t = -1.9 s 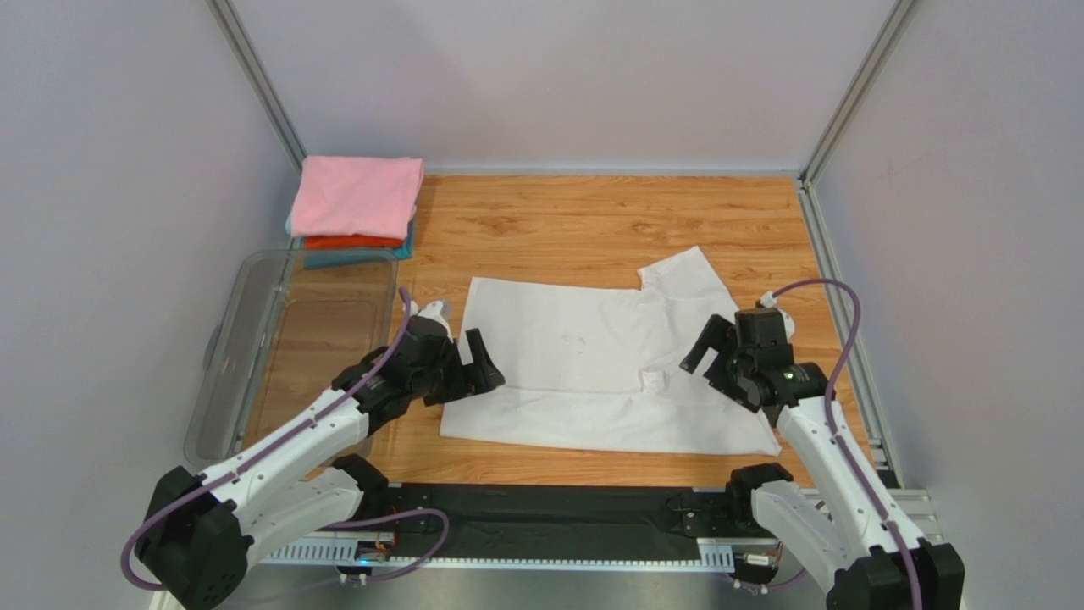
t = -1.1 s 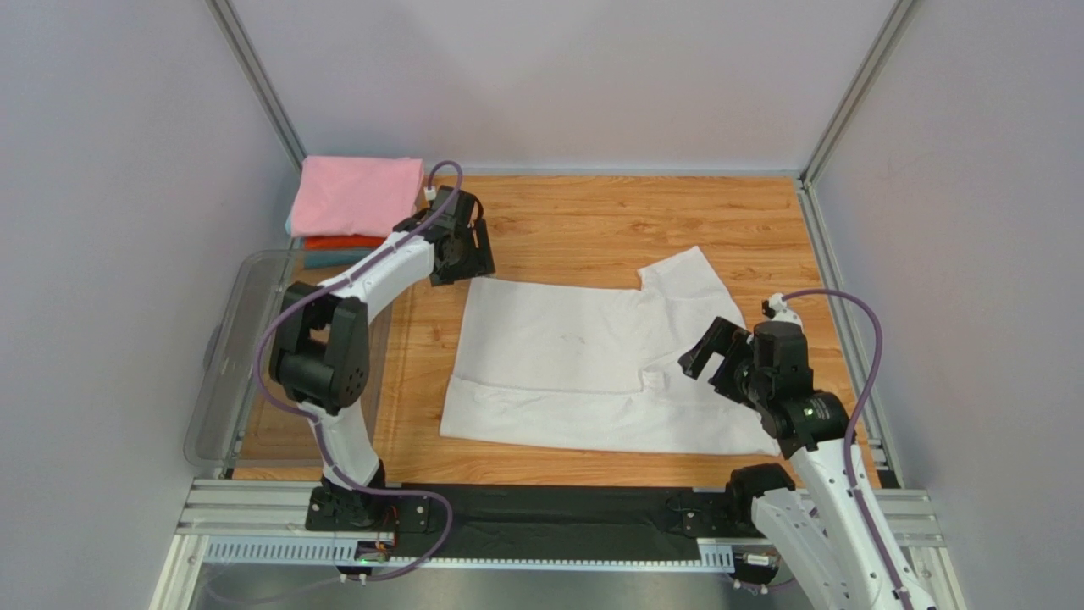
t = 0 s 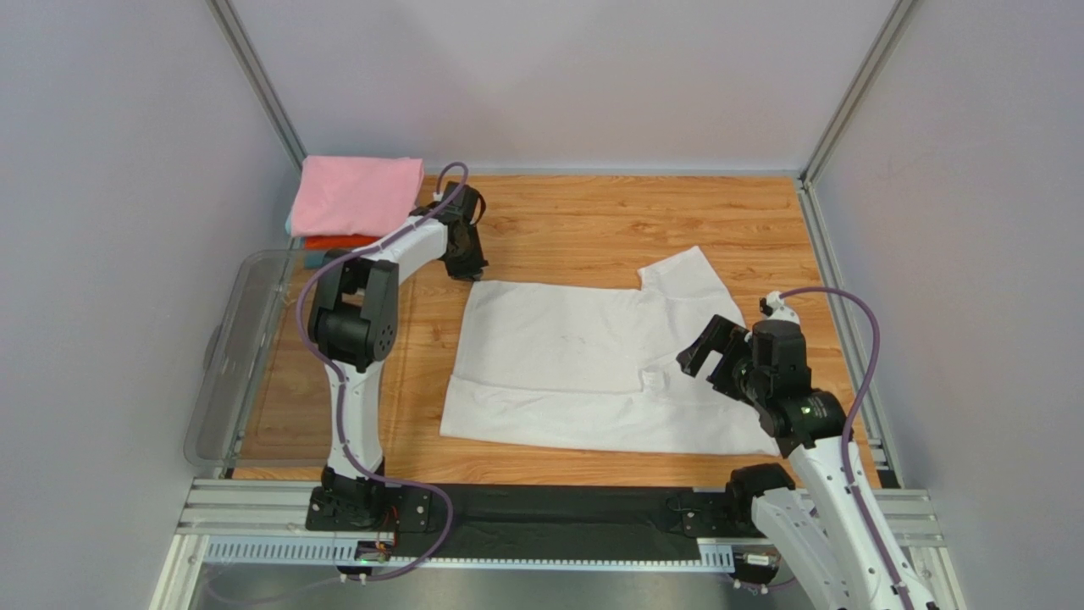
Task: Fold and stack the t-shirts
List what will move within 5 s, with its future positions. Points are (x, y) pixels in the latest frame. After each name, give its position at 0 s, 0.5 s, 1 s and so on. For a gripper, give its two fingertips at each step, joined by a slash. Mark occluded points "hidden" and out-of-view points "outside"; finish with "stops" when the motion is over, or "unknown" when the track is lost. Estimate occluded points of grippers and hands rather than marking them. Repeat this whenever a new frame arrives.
white t-shirt: (613, 363) (613, 363) (613, 363) (613, 363) (613, 363) (613, 364) (612, 369) (610, 383) stops
robot's left gripper: (478, 280)/(479, 280) (476, 294)/(476, 294) (478, 282)/(478, 282) (474, 283)/(474, 283) (474, 281)/(474, 281) (475, 281)/(475, 281) (473, 291)/(473, 291) (467, 314)/(467, 314) (465, 325)/(465, 325) (447, 343)/(468, 338) (449, 335)/(490, 329)
robot's right gripper: (681, 356)/(723, 376) (681, 358)/(724, 379) (684, 326)/(729, 347) (680, 232)/(722, 246) (683, 244)/(712, 250) (704, 260)/(704, 260) (719, 278)/(719, 278) (740, 325)/(740, 325) (744, 364)/(744, 364) (722, 377)/(751, 394) (697, 370)/(742, 398)

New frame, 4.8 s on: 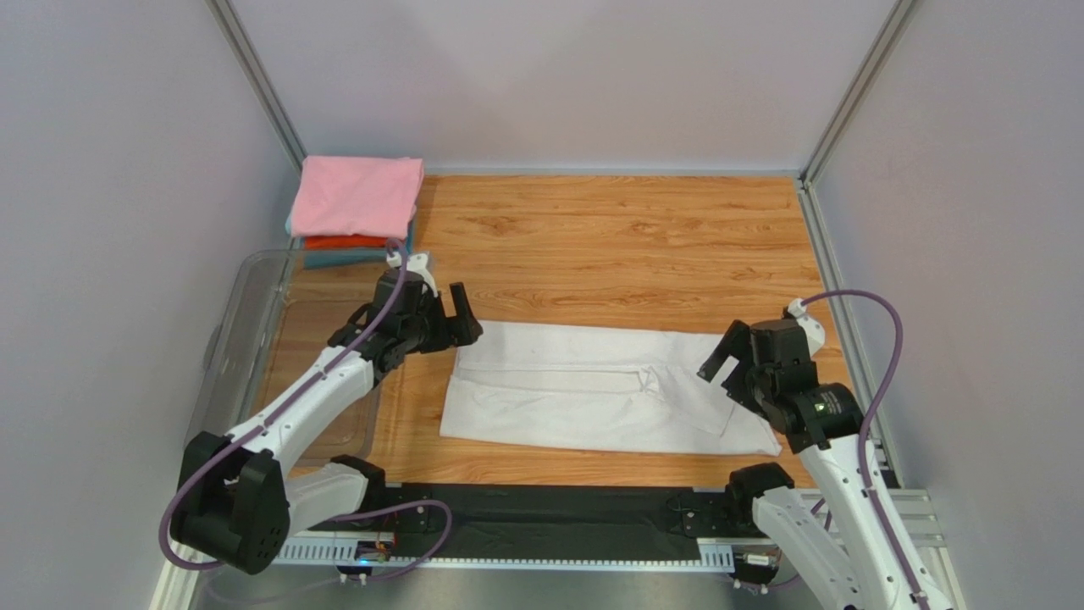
white t-shirt: (608, 388) (608, 388) (609, 382) (606, 368) (586, 357) (576, 358) stops
robot's left gripper: (440, 337)/(480, 329) (476, 349)/(515, 345) (483, 365)/(519, 360) (499, 407)/(531, 402) (526, 437)/(561, 434) (567, 452)/(603, 449) (570, 445)/(608, 453) (494, 464)/(534, 470) (506, 478)/(519, 479) (516, 479)/(516, 479) (520, 483)/(520, 483)
robot's right gripper: (705, 368)/(751, 397) (677, 390)/(718, 417) (671, 380)/(713, 406) (658, 322)/(700, 341) (600, 265)/(639, 274) (557, 255)/(595, 257) (569, 230)/(611, 231) (628, 315)/(673, 321) (632, 370)/(672, 383) (621, 411)/(660, 418) (613, 487)/(653, 481)

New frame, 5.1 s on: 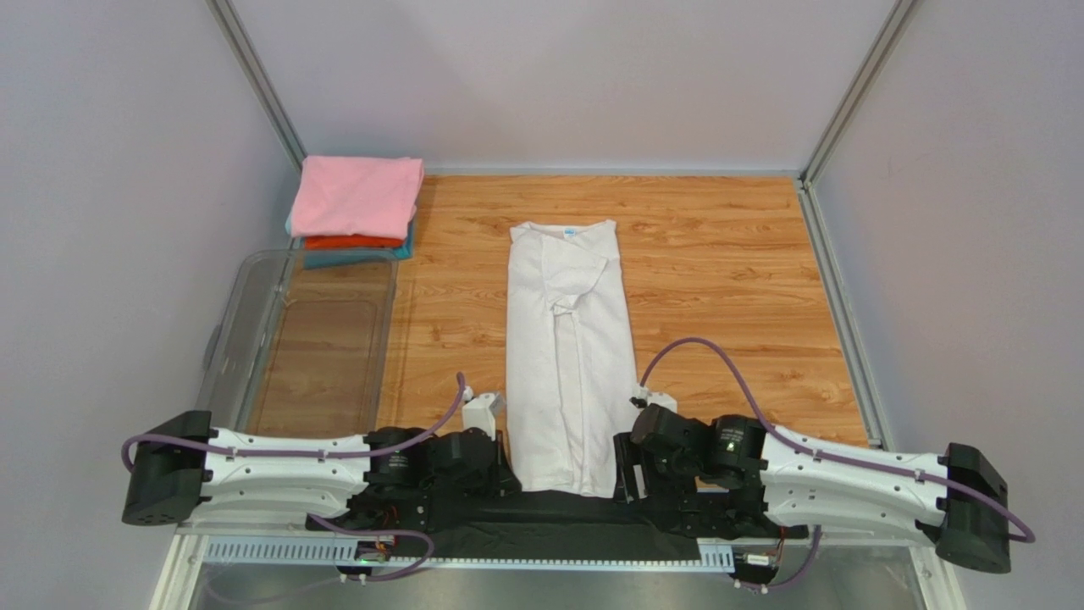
white t-shirt: (574, 361) (574, 361) (572, 359) (569, 347) (567, 325) (568, 313) stops
robot's left gripper: (520, 485)/(520, 485) (520, 486)/(520, 486) (520, 480)/(520, 480) (520, 441)/(520, 441) (516, 394)/(516, 394) (524, 344)/(524, 344) (517, 332)/(517, 332) (515, 328)/(515, 328) (500, 323)/(530, 319) (484, 336)/(522, 331) (484, 383)/(519, 377)
robot's right gripper: (616, 499)/(652, 493) (626, 499)/(641, 497) (637, 486)/(637, 486) (626, 442)/(626, 442) (626, 385)/(626, 385) (625, 336)/(625, 336) (619, 315)/(619, 315) (616, 312)/(616, 312) (606, 305)/(628, 308) (605, 316)/(649, 323) (614, 366)/(655, 376)

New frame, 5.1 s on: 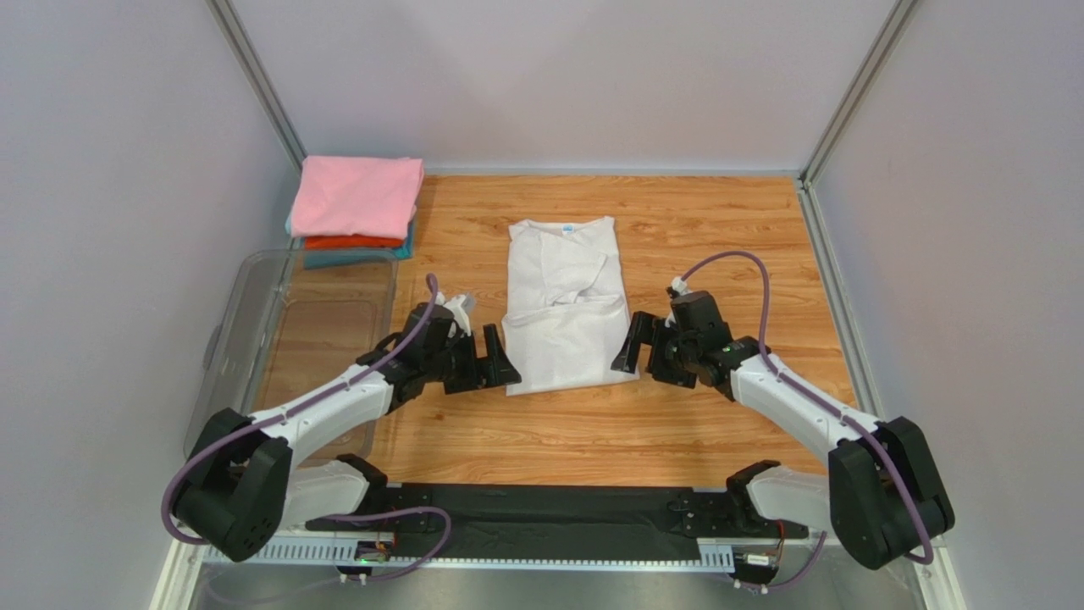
white t-shirt: (569, 307) (569, 307) (569, 307) (569, 307) (567, 309) (566, 320) (567, 355) (574, 391) (574, 391) (576, 384) (579, 380)
robot's left gripper: (486, 384)/(519, 378) (498, 399)/(521, 394) (506, 397)/(518, 395) (512, 394)/(512, 394) (509, 397)/(509, 397) (508, 405)/(508, 405) (496, 428)/(496, 428) (489, 422)/(489, 422) (501, 394)/(501, 394) (507, 355)/(507, 355) (510, 328)/(510, 328)
robot's right gripper: (614, 364)/(654, 375) (613, 368)/(650, 380) (611, 363)/(644, 374) (620, 368)/(632, 372) (623, 376)/(635, 380) (625, 394)/(626, 394) (631, 431)/(631, 431) (638, 447)/(638, 447) (643, 429)/(643, 429) (652, 401)/(652, 401) (654, 367)/(654, 367)

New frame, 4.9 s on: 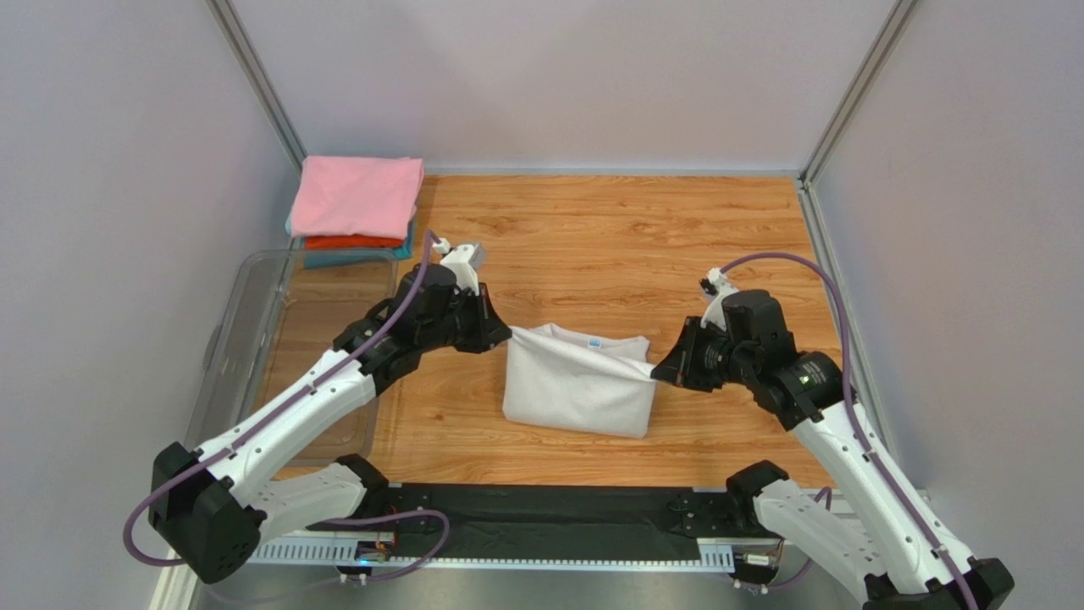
robot's left gripper: (510, 331)/(510, 331) (513, 312)/(513, 312) (522, 308)/(522, 308) (526, 310)/(526, 310) (505, 304)/(542, 301) (521, 329)/(555, 332) (531, 351)/(563, 351) (531, 343)/(564, 343) (525, 344)/(558, 343) (462, 328)/(501, 328) (461, 356)/(499, 351)
robot's right gripper: (655, 372)/(655, 372) (647, 340)/(647, 340) (648, 330)/(648, 330) (649, 334)/(649, 334) (627, 315)/(666, 333) (619, 338)/(655, 351) (602, 340)/(638, 355) (592, 319)/(628, 334) (592, 311)/(628, 325) (644, 316)/(682, 328) (686, 355)/(720, 374)

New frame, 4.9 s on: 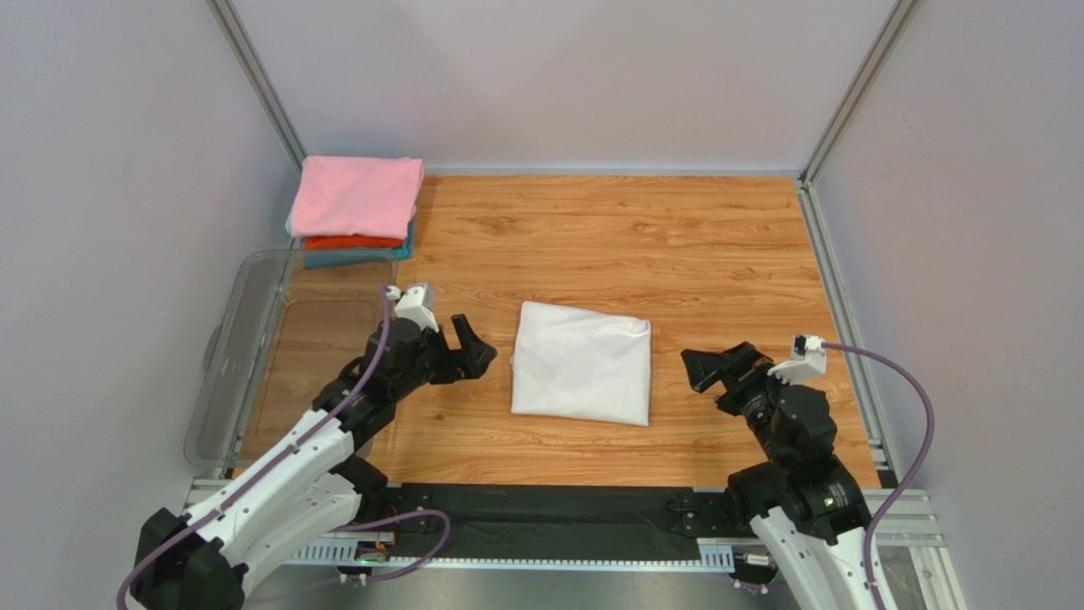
white t-shirt: (581, 364) (581, 364) (582, 364) (592, 364) (559, 343) (508, 302) (455, 247) (435, 228) (427, 201) (413, 180) (389, 185)
robot's left gripper: (455, 354)/(494, 350) (484, 362)/(519, 358) (518, 355)/(544, 352) (545, 355)/(548, 355) (526, 332)/(526, 332) (458, 273)/(458, 273) (420, 211)/(420, 211) (408, 186)/(408, 186) (397, 155)/(397, 155) (378, 131)/(378, 131) (346, 150)/(346, 150)
robot's right gripper: (685, 352)/(719, 369) (677, 369)/(715, 391) (675, 369)/(715, 389) (676, 370)/(717, 391) (676, 369)/(717, 389) (680, 365)/(721, 385) (686, 364)/(729, 385) stops

